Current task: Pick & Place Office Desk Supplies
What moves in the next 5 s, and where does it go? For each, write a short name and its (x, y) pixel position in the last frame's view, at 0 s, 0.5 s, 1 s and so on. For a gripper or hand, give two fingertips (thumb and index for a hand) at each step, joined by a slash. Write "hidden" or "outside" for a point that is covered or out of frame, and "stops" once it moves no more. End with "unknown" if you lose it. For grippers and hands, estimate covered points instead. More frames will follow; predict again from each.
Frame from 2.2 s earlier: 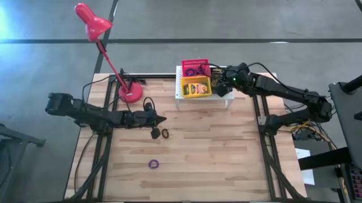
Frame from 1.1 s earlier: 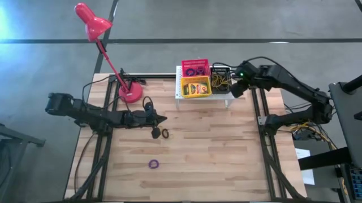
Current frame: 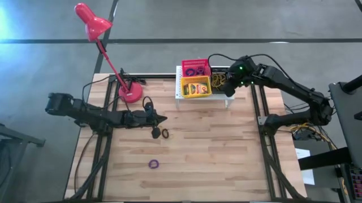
black coiled hair tie: (165, 134) (165, 134) (165, 134) (165, 134) (169, 132) (178, 128) (183, 110) (187, 89) (191, 68) stops
human hand: outside outside outside outside outside outside outside outside (173, 192)/(171, 187) (174, 200)/(172, 196) outside
robot's left gripper: (167, 118)/(167, 118) (167, 119)/(167, 119) (161, 128)/(161, 128) (164, 129)/(166, 133) (169, 131)/(169, 131) (176, 125)/(176, 125) (192, 90)/(192, 90) (191, 56)/(191, 57) (190, 63)/(190, 64) (191, 59)/(193, 64) (183, 105)/(183, 110)
robot's right gripper: (225, 83)/(226, 81) (204, 107)/(205, 105) (195, 134)/(196, 130) (189, 137)/(189, 132) (202, 133)/(202, 129) (208, 136)/(209, 133) (204, 138)/(205, 135) (197, 143)/(198, 141) (199, 141)/(200, 139) stops

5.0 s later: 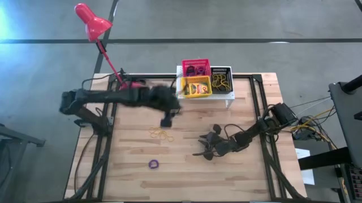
purple coiled hair tie: (154, 164) (154, 164) (154, 164) (154, 163) (160, 158) (173, 148) (198, 94) (196, 69) (195, 71) stops
robot's left gripper: (183, 105)/(183, 110) (158, 150)/(157, 155) (155, 155)/(154, 162) (156, 157)/(155, 162) (156, 159)/(155, 160) (173, 147)/(172, 147) (197, 98)/(197, 99) (199, 64)/(199, 64) (193, 62)/(195, 65) (190, 68)/(191, 74) (173, 113)/(173, 118)
robot's right gripper: (198, 140)/(200, 137) (192, 141)/(194, 135) (187, 140)/(190, 134) (188, 139)/(190, 133) (188, 135)/(190, 129) (193, 138)/(195, 133) (201, 140)/(204, 136) (202, 140)/(204, 135) (202, 139)/(205, 135) (202, 139)/(205, 134) (203, 136)/(206, 132)

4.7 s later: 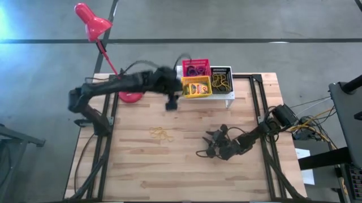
yellow rubber band: (157, 130) (157, 130) (157, 130) (157, 130) (157, 129) (164, 128) (176, 126) (188, 125) (189, 125) (192, 127) (198, 117)
robot's left gripper: (184, 87)/(185, 92) (162, 124)/(162, 128) (154, 126)/(155, 130) (156, 124)/(157, 128) (158, 125)/(159, 129) (164, 128)/(164, 128) (183, 126)/(183, 126) (193, 123)/(193, 123) (194, 123)/(194, 123) (193, 123)/(193, 125) (188, 122)/(188, 127)
robot's right gripper: (203, 137)/(206, 132) (202, 135)/(205, 131) (202, 131)/(205, 127) (202, 130)/(205, 126) (202, 130)/(205, 126) (202, 130)/(205, 126) (201, 130)/(204, 126) (197, 128)/(201, 120) (188, 130)/(191, 120) (190, 126)/(190, 125) (201, 125)/(201, 125)

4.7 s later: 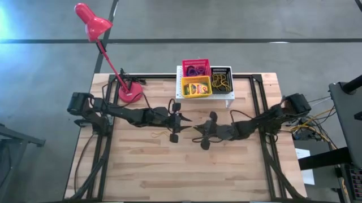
yellow rubber band: (193, 128) (201, 109) (209, 91) (215, 75) (209, 80) (208, 81) (210, 79) (213, 78) (215, 77) stops
robot's left gripper: (192, 121)/(192, 126) (186, 123)/(186, 128) (183, 124)/(183, 128) (182, 126)/(182, 131) (167, 121)/(168, 126) (166, 119)/(167, 124) (167, 119)/(168, 124) (166, 119)/(167, 124) (167, 120)/(168, 124) (167, 122)/(168, 126) (162, 131)/(162, 136)
robot's right gripper: (193, 127)/(193, 127) (205, 115)/(205, 115) (220, 72)/(220, 72) (219, 73)/(221, 71) (218, 86)/(221, 83) (214, 88)/(217, 84) (211, 86)/(213, 82) (212, 82)/(212, 82) (221, 75)/(221, 75) (220, 75)/(223, 71) (209, 107)/(209, 102)

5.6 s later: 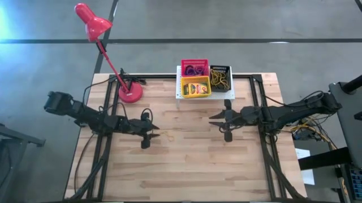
yellow rubber band: (163, 135) (163, 135) (170, 138) (186, 136) (189, 135) (189, 135) (197, 133) (203, 123) (207, 112) (212, 100) (218, 86)
robot's left gripper: (159, 129)/(160, 135) (162, 132)/(163, 137) (171, 137)/(171, 137) (188, 134)/(188, 134) (191, 132)/(191, 133) (191, 131)/(191, 134) (185, 123)/(184, 129) (180, 125)/(180, 130) stops
robot's right gripper: (209, 123)/(209, 120) (211, 123)/(212, 120) (210, 126)/(210, 123) (203, 130)/(203, 127) (187, 136)/(187, 128) (187, 133)/(187, 132) (199, 131)/(199, 131) (192, 132)/(192, 127) (192, 130)/(192, 129) (202, 110)/(202, 110) (227, 71)/(227, 71)

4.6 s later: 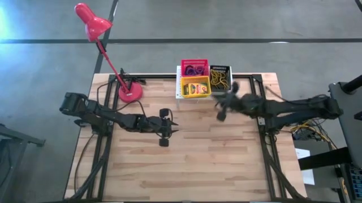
yellow rubber band: (213, 98) (219, 83) (217, 76) stops
robot's left gripper: (179, 125)/(179, 130) (179, 125)/(179, 130) (179, 125)/(179, 129) (179, 125)/(179, 129) (179, 125)/(179, 129) (179, 124)/(179, 129) (180, 123)/(180, 128) (180, 121)/(181, 126) (162, 115)/(162, 115) (148, 113)/(148, 113) (147, 118)/(148, 118)
robot's right gripper: (208, 99)/(208, 99) (228, 69)/(228, 69) (223, 60)/(223, 60) (221, 69)/(221, 69) (225, 72)/(228, 70) (217, 104)/(218, 100) (224, 119)/(224, 118) (230, 117)/(230, 117) (229, 122)/(229, 122) stops

